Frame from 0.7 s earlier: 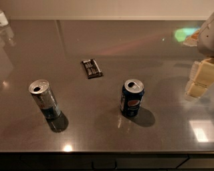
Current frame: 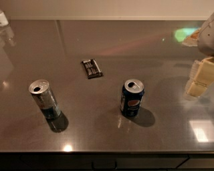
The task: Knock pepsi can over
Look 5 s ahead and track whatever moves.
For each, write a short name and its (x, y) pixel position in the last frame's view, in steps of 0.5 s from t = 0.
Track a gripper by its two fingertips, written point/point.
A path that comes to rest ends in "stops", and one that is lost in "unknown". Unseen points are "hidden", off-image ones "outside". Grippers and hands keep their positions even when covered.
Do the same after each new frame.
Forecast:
blue pepsi can: (132, 98) (132, 98) (132, 98) (132, 98) (132, 98) (132, 98) (132, 98) (131, 95) (136, 89) (145, 82) (156, 76)
robot gripper: (183, 43)/(186, 98) (173, 48)/(176, 99) (162, 54)/(165, 104) (150, 61)/(155, 112) (142, 66)/(147, 118) (136, 69)/(140, 119) (131, 72)/(133, 115) (128, 79)/(128, 102) (133, 72)/(132, 95) (142, 65)/(141, 88) (150, 60)/(151, 82)

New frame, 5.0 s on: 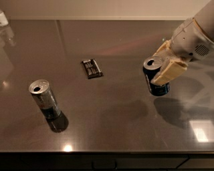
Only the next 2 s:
blue pepsi can: (156, 76) (162, 77) (164, 79) (164, 81) (164, 83)
robot gripper: (150, 60)/(151, 82) (154, 62)/(157, 83) (155, 64)/(160, 85) (154, 67)/(160, 88) (152, 70)/(160, 91)

